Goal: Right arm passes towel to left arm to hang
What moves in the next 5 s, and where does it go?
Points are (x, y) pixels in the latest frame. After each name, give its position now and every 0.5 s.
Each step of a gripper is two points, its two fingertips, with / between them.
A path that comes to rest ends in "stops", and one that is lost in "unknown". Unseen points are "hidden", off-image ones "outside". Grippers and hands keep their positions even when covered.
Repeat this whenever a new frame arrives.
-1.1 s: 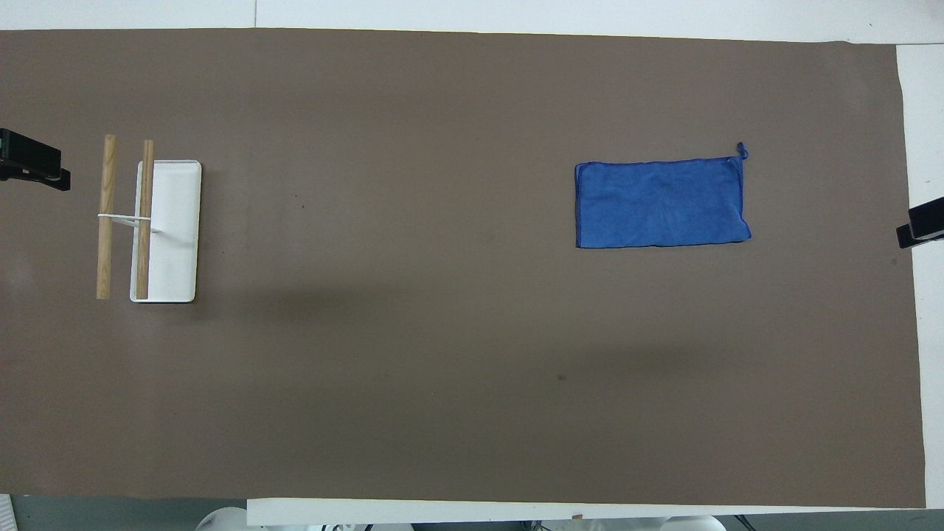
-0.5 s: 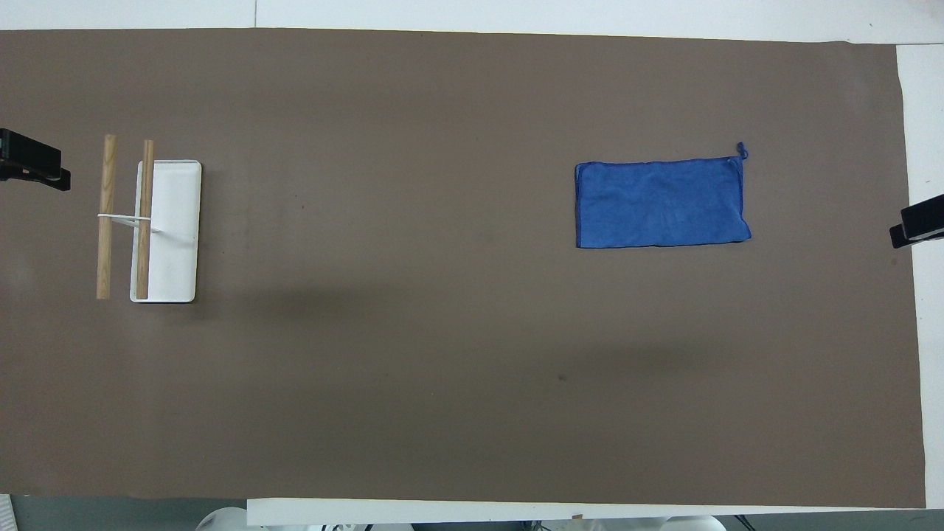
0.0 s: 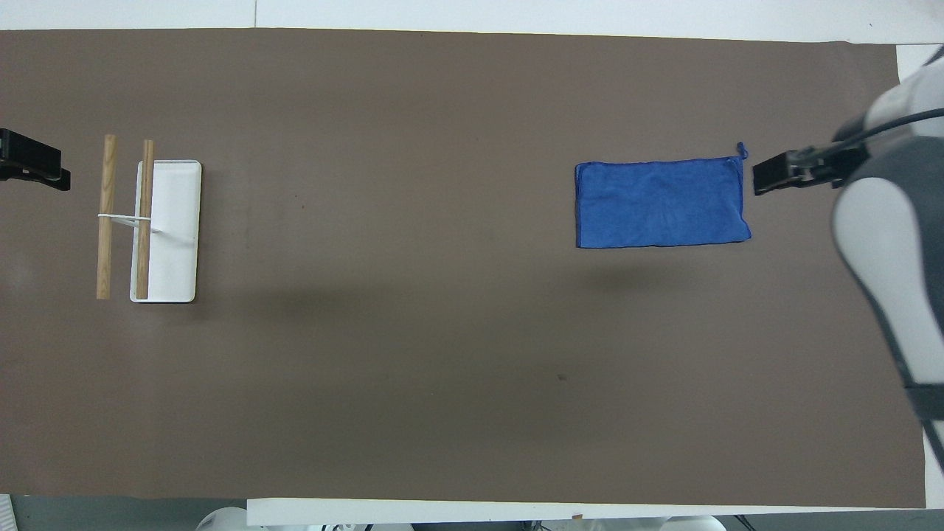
blue towel: (661, 204) (661, 204) (661, 204) (662, 205) (651, 204) (607, 202) (500, 217) (433, 240) (421, 235) stops
robot's left gripper: (64, 182)/outside (64, 182)/outside (64, 182)/outside (64, 182)/outside (60, 182)/outside (72, 168)/outside (301, 159)/(245, 188) (364, 169)/(328, 217) (372, 198)/(345, 247) (371, 211)/(355, 239) (376, 217)/(363, 242)
robot's right gripper: (860, 184)/(784, 190) (709, 199)/(655, 202) (690, 218)/(646, 222) (676, 218)/(652, 221) (667, 218)/(661, 219) (632, 197)/(626, 197) (499, 213)/(494, 208) (439, 224)/(435, 217) (425, 223)/(422, 216) stops

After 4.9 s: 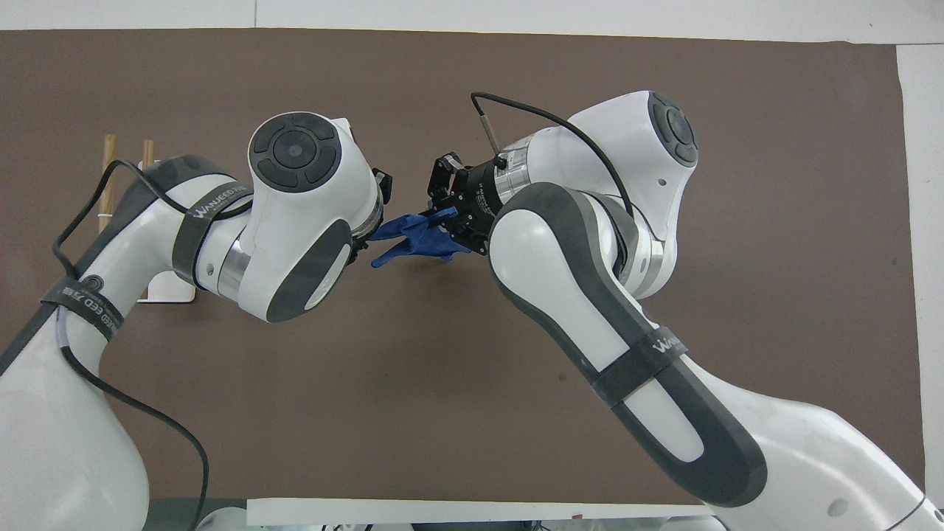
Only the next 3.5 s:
blue towel: (420, 236) (420, 236) (406, 239) (290, 208) (158, 197) (126, 203) (140, 206) (146, 207)
robot's left gripper: (375, 216)/(361, 241) (369, 233)/(369, 234) (361, 207)/(360, 208) (240, 178)/(239, 179) (72, 165)/(71, 166) (0, 178)/outside (8, 182)/outside (31, 179)/outside
robot's right gripper: (426, 224)/(423, 217) (426, 224)/(423, 217) (444, 231)/(425, 199) (639, 188)/(579, 165) (888, 204)/(807, 202) outside/(918, 239) outside/(886, 230) outside/(881, 233)

